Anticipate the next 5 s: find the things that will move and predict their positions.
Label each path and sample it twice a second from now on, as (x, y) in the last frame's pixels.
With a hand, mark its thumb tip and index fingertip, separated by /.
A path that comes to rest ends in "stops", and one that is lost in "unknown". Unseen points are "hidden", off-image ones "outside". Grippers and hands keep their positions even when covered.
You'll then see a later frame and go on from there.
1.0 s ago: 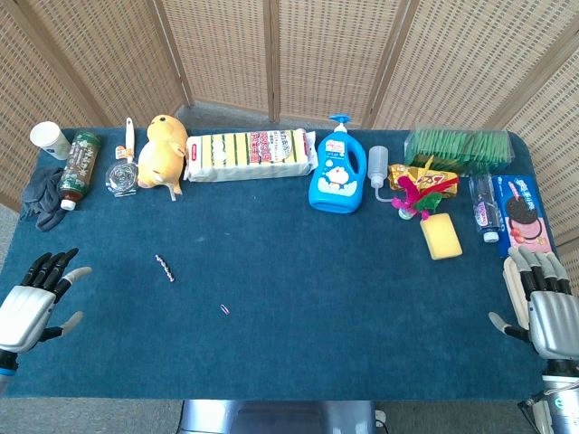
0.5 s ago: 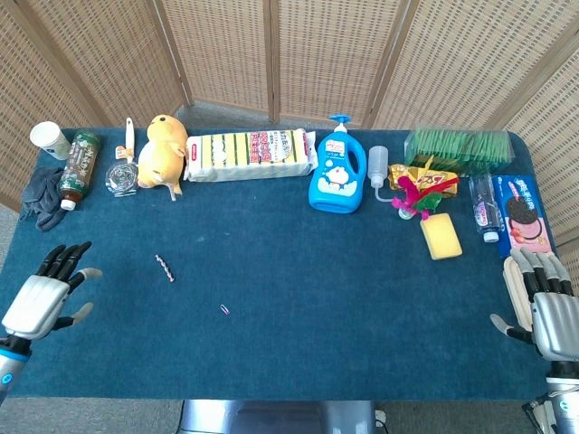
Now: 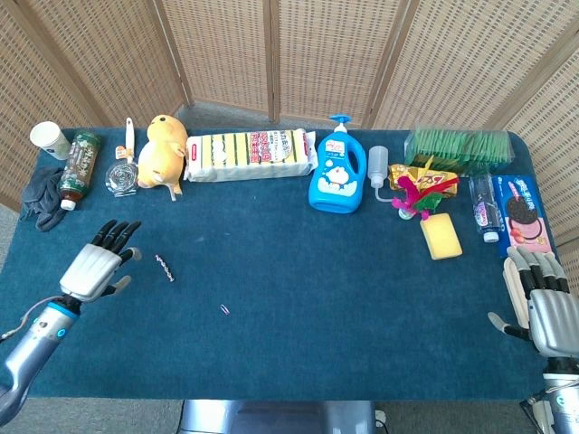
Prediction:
small metallic beaded rod: (165, 269) (165, 269) (165, 269) (165, 269) (165, 269) (165, 269) (166, 269) (165, 269) (164, 269) (173, 265) (187, 266)
left robot hand: (129, 278)/(138, 257) (146, 268)/(159, 250) (150, 264)/(161, 249) (158, 261)/(168, 249) (162, 260)/(171, 250) (163, 260)/(171, 250) (164, 259)/(172, 250) (163, 259)/(170, 252) (161, 259)/(168, 250) (171, 255)/(178, 247) (185, 259)/(194, 251)

